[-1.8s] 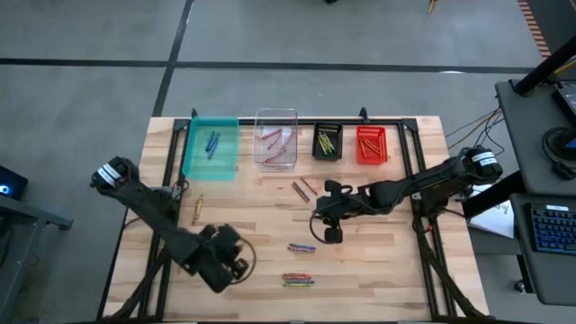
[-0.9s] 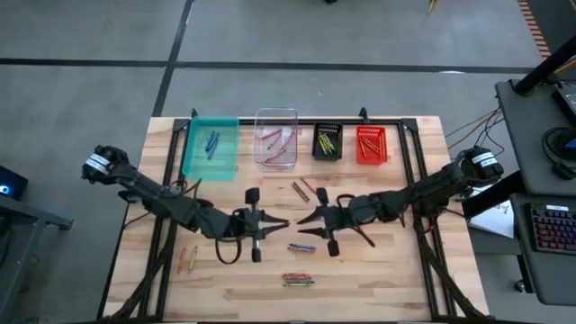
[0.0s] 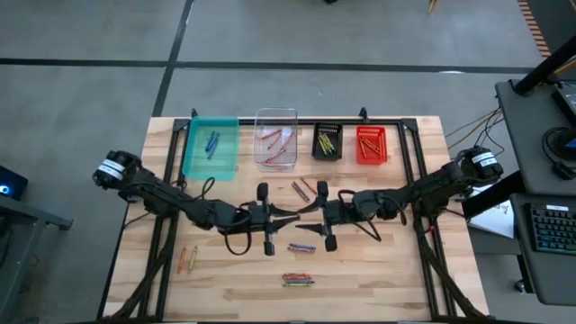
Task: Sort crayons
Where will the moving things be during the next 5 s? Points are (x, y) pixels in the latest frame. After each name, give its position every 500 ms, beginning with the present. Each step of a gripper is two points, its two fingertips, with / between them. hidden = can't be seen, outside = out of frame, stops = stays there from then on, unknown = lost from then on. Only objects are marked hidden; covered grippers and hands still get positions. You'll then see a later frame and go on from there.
orange crayon: (298, 216) (298, 216) (299, 213) hidden hidden (373, 148) hidden hidden hidden (370, 147) hidden
robot's left gripper: (300, 216)/(300, 216) (301, 215)/(301, 215) (297, 209)/(299, 218) (279, 188)/(283, 200) (274, 180)/(279, 191) (268, 171)/(274, 181) (268, 170)/(274, 180) (268, 170)/(274, 181) (268, 170)/(274, 181) (266, 179)/(271, 189) (231, 189)/(236, 195)
robot's right gripper: (295, 225)/(294, 214) (295, 222)/(294, 217) (297, 213)/(297, 212) (324, 148)/(325, 148) (367, 133)/(367, 133) (369, 147)/(369, 146) (371, 146)/(371, 146) (373, 149)/(374, 148) (371, 146)/(374, 145) (365, 135)/(369, 134) (340, 145)/(343, 142)

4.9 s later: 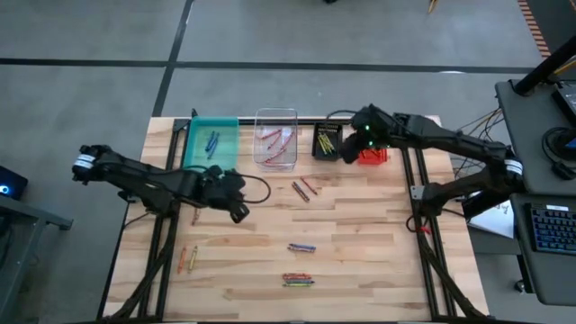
robot's left gripper: (240, 187)/(244, 194) (209, 199)/(214, 204) (196, 200)/(202, 204) (199, 195)/(206, 199) (201, 198)/(207, 201) (199, 200)/(204, 203) (201, 200)/(204, 202) (199, 200)/(199, 200) (207, 203)/(207, 203) (197, 201)/(197, 201) (198, 201)/(198, 201)
robot's right gripper: (345, 140)/(348, 138) (331, 160)/(333, 157) stops

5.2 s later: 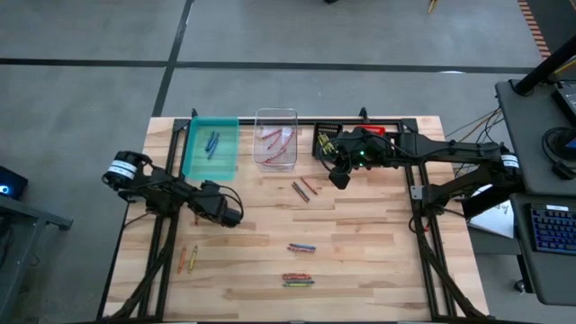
yellow crayon: (199, 208) (202, 209) hidden hidden hidden (256, 195) (265, 195) (280, 195) (295, 194) (296, 191) (297, 188)
robot's left gripper: (197, 202)/(197, 202) (209, 205)/(209, 205) (202, 204)/(206, 206) (205, 204)/(212, 207) (212, 206)/(212, 207) (234, 199)/(234, 199) (274, 202)/(274, 202) (289, 196)/(289, 196) (295, 195)/(295, 195) (295, 191)/(295, 191) (298, 188)/(298, 188)
robot's right gripper: (327, 160)/(329, 157) (327, 161)/(329, 158) (328, 162)/(330, 158) (329, 163)/(330, 160) (329, 163)/(330, 160) (321, 169)/(322, 165) (307, 185)/(307, 181) (308, 190)/(307, 186) (307, 191)/(306, 187) (307, 191)/(306, 186) (300, 187)/(299, 183)

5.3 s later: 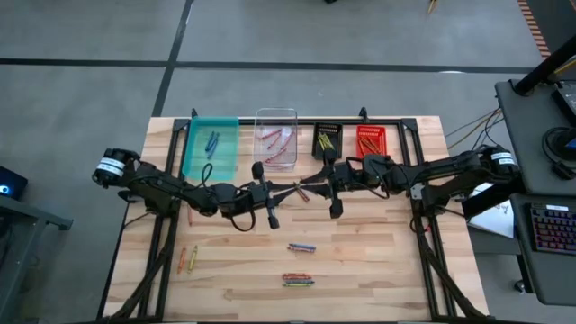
yellow crayon: (297, 186) (299, 186) (300, 184) (301, 169) hidden (328, 147) (326, 146) hidden hidden hidden hidden
robot's left gripper: (297, 187)/(297, 187) (299, 186)/(299, 186) (300, 186)/(300, 186) (293, 176)/(296, 184) (279, 169)/(283, 177) (270, 167)/(274, 174) (264, 170)/(268, 177) (232, 183)/(237, 188) (206, 195)/(213, 199) (198, 204)/(205, 206) (189, 219)/(197, 217)
robot's right gripper: (300, 186)/(300, 183) (299, 191)/(297, 178) (298, 185)/(297, 182) (300, 167)/(300, 166) (319, 131)/(320, 131) (319, 136)/(321, 135) (319, 133)/(324, 128) (316, 138)/(320, 134) (311, 152)/(314, 146) stops

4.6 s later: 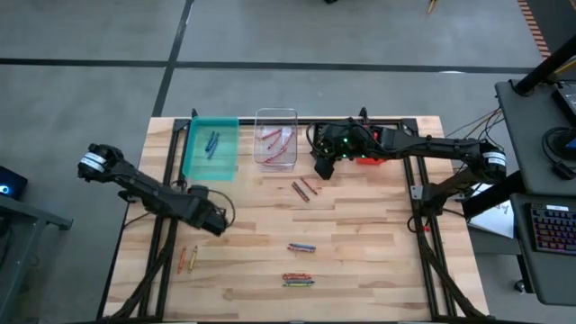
robot's left gripper: (197, 210)/(204, 211) (190, 219)/(197, 216) (184, 214)/(191, 212) (184, 215)/(191, 213) (196, 215)/(203, 214) (191, 209)/(197, 209) (184, 211)/(185, 211) (193, 215)/(193, 215) (219, 214)/(219, 214) (215, 210)/(215, 210) (213, 197)/(213, 197)

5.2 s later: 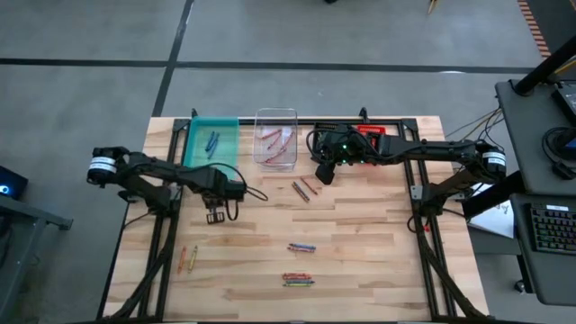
pink crayon: hidden hidden hidden hidden hidden (292, 181) (297, 184) hidden hidden hidden (275, 140)
robot's left gripper: (214, 200)/(214, 200) (227, 197)/(224, 202) (224, 195)/(220, 203) (223, 199)/(223, 199) (258, 192)/(258, 192) (288, 182)/(288, 182) (298, 183)/(298, 183) (299, 182)/(299, 184) (279, 167)/(281, 177) (246, 152)/(249, 162) (238, 149)/(241, 159)
robot's right gripper: (311, 158)/(314, 153) (312, 159)/(314, 154) (313, 161)/(316, 156) (312, 162)/(315, 157) (311, 177)/(312, 171) (298, 194)/(298, 187) (296, 191)/(296, 184) (295, 186)/(295, 186) (291, 164)/(291, 163) (278, 130)/(278, 130) (274, 130)/(274, 130)

